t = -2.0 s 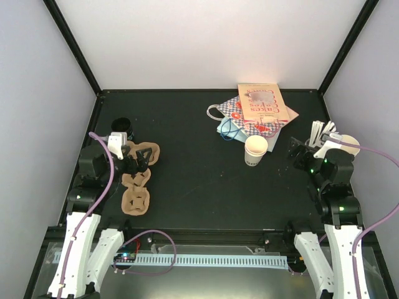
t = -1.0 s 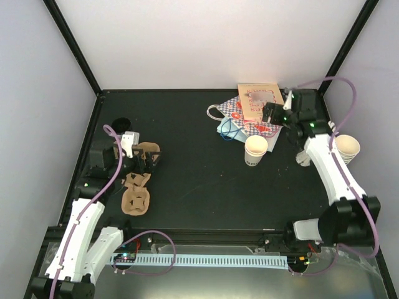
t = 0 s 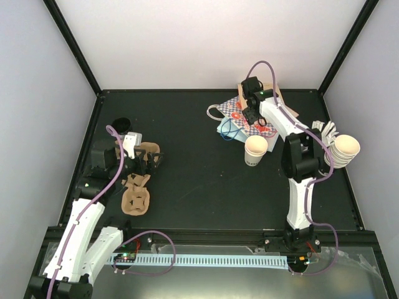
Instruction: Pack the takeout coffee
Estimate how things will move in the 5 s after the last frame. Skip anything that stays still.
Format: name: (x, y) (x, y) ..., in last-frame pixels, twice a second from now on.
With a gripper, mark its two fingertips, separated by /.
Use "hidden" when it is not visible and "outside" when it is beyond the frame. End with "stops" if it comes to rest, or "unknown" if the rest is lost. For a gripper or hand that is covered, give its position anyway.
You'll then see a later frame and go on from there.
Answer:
tan and pink Cakes paper bag: (262, 103) (262, 103) (263, 103) (265, 99) (258, 93) (221, 103) (198, 131) (205, 155) (192, 168) (189, 175) (188, 176)
robot's left gripper: (145, 151)/(164, 155) (146, 151)/(164, 156) (146, 151)/(164, 156) (146, 151)/(164, 156) (146, 151)/(164, 156) (145, 151)/(164, 156) (144, 151)/(163, 155) (145, 149)/(163, 153) (149, 151)/(167, 156) (166, 158)/(183, 167) (190, 176)/(204, 192)
robot's right gripper: (254, 119)/(269, 110) (258, 125)/(270, 119) (263, 126)/(267, 124) (274, 112)/(274, 112) (273, 80)/(273, 80) (232, 81)/(232, 81) (212, 118)/(212, 118) (207, 146)/(208, 146) (201, 162)/(205, 155) (198, 170)/(209, 155) (225, 172)/(239, 166)

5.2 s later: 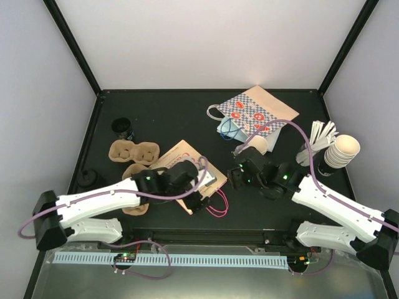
tan and pink Cakes paper bag: (188, 176) (188, 176) (188, 176) (188, 176) (188, 177) (189, 165) (202, 159) stops
robot's left gripper: (201, 184)/(212, 203) (214, 202)/(221, 220) (217, 206)/(222, 220) (221, 215)/(222, 216) (224, 204)/(224, 205) (211, 159)/(211, 160) (206, 145)/(206, 146) (206, 144)/(206, 145) stops
robot's right gripper: (229, 175)/(244, 170) (245, 177)/(261, 177) (269, 168)/(285, 171) (273, 167)/(289, 171) (269, 167)/(285, 171) (238, 172)/(253, 171) (218, 176)/(230, 176) (212, 174)/(221, 175) (207, 172)/(215, 173) stops

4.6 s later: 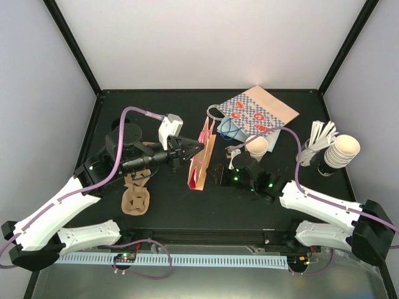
robot's left gripper: (202, 144)/(203, 144) (203, 144)/(203, 145) (201, 144)/(202, 145) (201, 144)/(202, 145) (201, 144)/(202, 145) (201, 144)/(202, 145) (201, 144)/(202, 145) (201, 144)/(202, 145) (196, 140)/(197, 140) (168, 123)/(168, 124) (153, 121)/(153, 121)
robot's right gripper: (207, 170)/(215, 171) (207, 170)/(214, 171) (207, 172)/(213, 172) (212, 173)/(217, 174) (210, 171)/(215, 171) (212, 170)/(214, 171) (210, 168)/(213, 168) (209, 167)/(212, 167) (212, 166)/(212, 166) (226, 169)/(226, 169) (230, 171)/(230, 171)

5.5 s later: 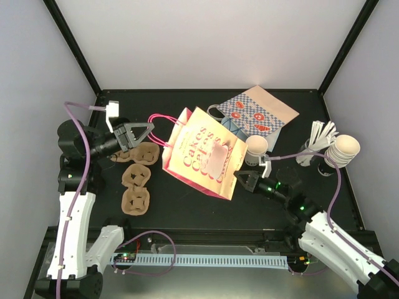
tan and pink Cakes paper bag: (204, 153) (205, 154) (141, 147) (154, 153) (169, 159) (182, 165) (183, 170) (185, 176) stops
robot's left gripper: (151, 124)/(151, 124) (152, 125)/(152, 125) (152, 125)/(152, 125) (157, 127)/(158, 127) (178, 135)/(178, 135) (185, 138)/(186, 138) (187, 137)/(188, 139) (182, 140)/(189, 144) (179, 144)/(187, 149) (176, 145)/(185, 151) (167, 147)/(180, 157)
robot's right gripper: (235, 173)/(235, 173) (236, 174)/(236, 174) (235, 176)/(238, 176) (235, 167)/(239, 166) (235, 163)/(240, 161) (233, 161)/(238, 159) (232, 162)/(238, 160) (229, 160)/(235, 157) (216, 162)/(223, 158) (196, 165)/(203, 156) (188, 171)/(200, 154)

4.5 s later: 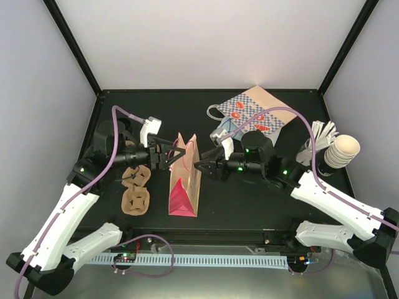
tan and pink Cakes paper bag: (185, 177) (185, 177) (185, 177) (185, 177) (185, 177) (185, 177) (183, 175) (185, 173) (191, 173) (198, 173) (199, 173)
robot's left gripper: (176, 145)/(185, 151) (166, 148)/(179, 157) (153, 159)/(169, 168) (156, 165)/(170, 173) (161, 165)/(175, 171) (163, 165)/(180, 170) (152, 157)/(172, 161) (146, 149)/(167, 154) (156, 142)/(176, 148) (167, 138)/(186, 146) (165, 141)/(182, 151)
robot's right gripper: (195, 165)/(202, 157) (188, 171)/(200, 154) (186, 172)/(199, 153) (187, 173)/(198, 154) (180, 168)/(185, 157) (183, 162)/(183, 162) (192, 162)/(192, 162) (201, 159)/(201, 159) (205, 157)/(205, 157) (205, 157)/(206, 157) (202, 159)/(203, 158)

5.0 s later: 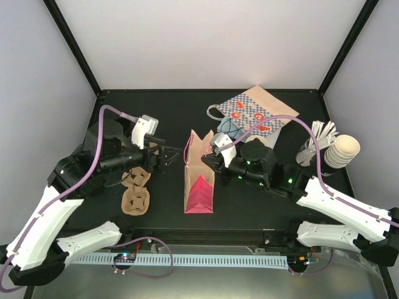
tan and pink Cakes paper bag: (199, 173) (199, 173) (189, 163) (184, 157) (187, 157) (189, 158) (193, 161) (195, 165) (202, 161) (197, 162) (191, 164)
robot's left gripper: (165, 142)/(182, 151) (174, 150)/(189, 155) (188, 142)/(188, 142) (181, 118)/(181, 118) (186, 117)/(186, 117) (200, 129)/(200, 129) (201, 134)/(201, 134) (198, 128)/(198, 128) stops
robot's right gripper: (202, 159)/(203, 158) (201, 159)/(202, 158) (201, 157)/(202, 156) (208, 143)/(208, 143) (217, 156)/(217, 156) (220, 171)/(224, 168) (229, 172)/(238, 165) (229, 149)/(240, 141) (231, 130)/(243, 124) (217, 127)/(222, 123) (209, 150)/(209, 150)

